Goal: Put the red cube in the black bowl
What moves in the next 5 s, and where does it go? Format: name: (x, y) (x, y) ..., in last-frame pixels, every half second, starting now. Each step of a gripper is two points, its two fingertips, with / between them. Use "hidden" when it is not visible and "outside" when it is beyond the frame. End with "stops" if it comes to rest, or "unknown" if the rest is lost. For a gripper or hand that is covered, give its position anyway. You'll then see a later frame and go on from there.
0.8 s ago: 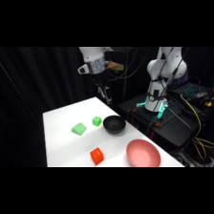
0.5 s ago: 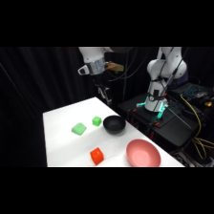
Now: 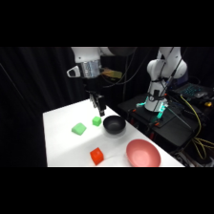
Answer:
red cube: (97, 156) (97, 156) (97, 156) (97, 156) (97, 156) (96, 156) (95, 154) (93, 146) (95, 128) (109, 114) (113, 116)
black robot gripper: (102, 116)/(95, 108) (101, 134)/(92, 123) (101, 148)/(91, 136) (100, 155)/(91, 142) (100, 158)/(92, 145) (100, 160)/(93, 149) (98, 159)/(93, 151) (95, 150)/(91, 142) (96, 131)/(93, 125) (111, 116)/(107, 111) (114, 118)/(111, 113)

